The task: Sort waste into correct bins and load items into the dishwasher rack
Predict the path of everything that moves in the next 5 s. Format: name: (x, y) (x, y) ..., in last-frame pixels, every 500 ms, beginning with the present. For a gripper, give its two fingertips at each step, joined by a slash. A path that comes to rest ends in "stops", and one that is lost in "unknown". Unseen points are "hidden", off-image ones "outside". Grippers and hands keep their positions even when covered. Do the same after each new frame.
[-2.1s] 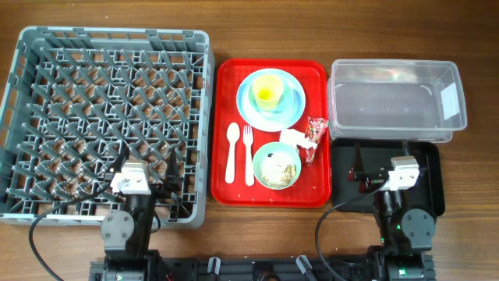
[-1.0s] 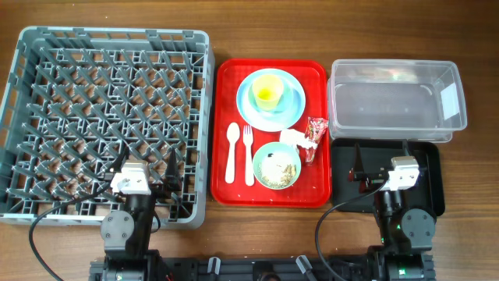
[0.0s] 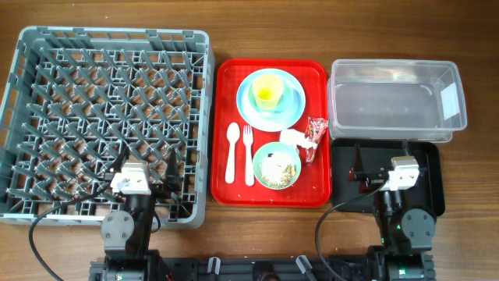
white plastic spoon: (232, 152) (232, 152) (232, 152) (232, 152) (232, 152) (232, 152) (232, 152) (232, 152) (232, 152) (235, 150) (220, 141)
robot's left gripper: (128, 148)/(171, 149) (128, 144)/(172, 146) (127, 149)/(171, 156) (134, 148)/(178, 136) (184, 128)/(195, 124) (195, 125)/(195, 125) (211, 118)/(212, 118) (224, 142)/(233, 140) (228, 147)/(236, 146) (233, 149)/(235, 149) (223, 129)/(223, 129)

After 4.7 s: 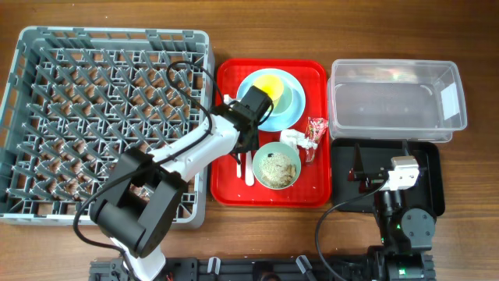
white plastic spoon: (237, 147) (209, 137) (192, 133) hidden (196, 134) stops
robot's left gripper: (237, 143)/(237, 143) (197, 126)/(197, 126) (184, 125)/(186, 125) (185, 127)/(187, 127) (180, 124)/(191, 124) (192, 122)/(214, 121) (242, 144)/(248, 143) (237, 153)/(246, 151) (241, 155)/(248, 154) (244, 155)/(253, 155) (245, 155)/(245, 155)

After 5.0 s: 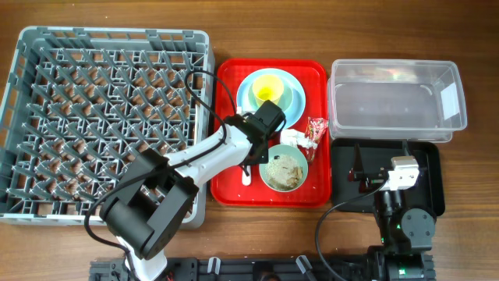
white plastic fork: (247, 155) hidden hidden hidden (193, 161) (193, 161) (193, 161) hidden hidden hidden (193, 161)
yellow cup: (267, 91) (267, 91) (267, 91) (267, 91) (267, 91) (267, 91) (267, 91) (267, 91) (267, 91) (267, 93) (239, 60)
robot's left gripper: (245, 155)/(245, 155) (223, 126)/(224, 126) (180, 127)/(181, 127) (183, 136)/(184, 136) (175, 138)/(187, 138) (227, 49)/(233, 49) (282, 71)/(294, 73) (279, 84)/(284, 85) (273, 91)/(279, 92) (273, 97)/(275, 97) (259, 56)/(259, 56)

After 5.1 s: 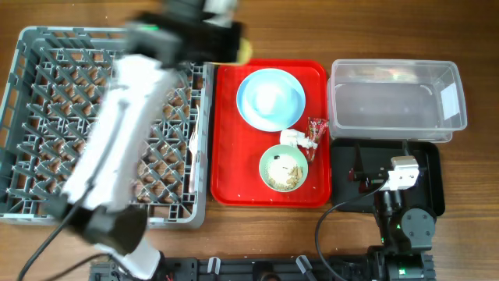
yellow cup: (232, 52) (188, 69) (180, 74) (174, 77) (168, 84) (165, 89) (163, 91) (161, 94) stops
robot's left gripper: (237, 45)/(237, 45) (182, 58)/(182, 58) (174, 66)/(174, 65) (162, 89)/(164, 80) (129, 98)/(142, 71) (168, 53)/(172, 52) (173, 66)/(173, 66) (166, 73)/(166, 73) (147, 82)/(147, 82) (216, 60)/(234, 58) (276, 91)/(291, 94)

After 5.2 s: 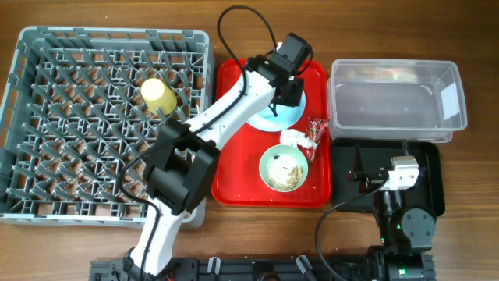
light blue bowl: (270, 96) (270, 96) (254, 83) (193, 36) (190, 51) (187, 61) (186, 67) (186, 67) (184, 68) (181, 69) (177, 68)
robot's left gripper: (281, 93)/(292, 95) (288, 100)/(289, 100) (275, 79)/(275, 79) (196, 26)/(196, 26) (182, 36)/(182, 36) (182, 46)/(182, 43) (144, 64)/(143, 37) (141, 55)/(171, 37) (204, 66)/(204, 66) (174, 68)/(174, 68) (177, 46)/(181, 45)

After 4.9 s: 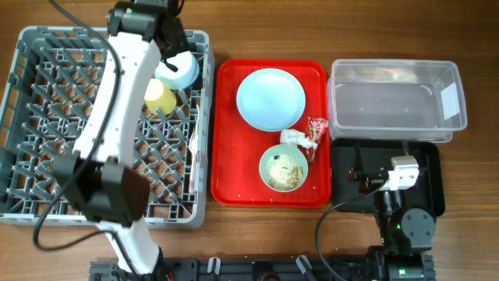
light blue plate: (271, 100) (271, 100) (271, 100) (271, 100) (271, 100) (265, 96) (260, 93) (130, 98) (114, 95) (127, 116) (124, 126)
robot's left gripper: (164, 47)/(164, 47) (255, 74)/(268, 74) (251, 97)/(262, 97) (285, 95)/(293, 95) (303, 107)/(311, 109) (296, 113)/(302, 115) (290, 103)/(290, 103) (143, 71)/(143, 71) (117, 84)/(117, 84) (126, 75)/(126, 75) (106, 70)/(114, 68)

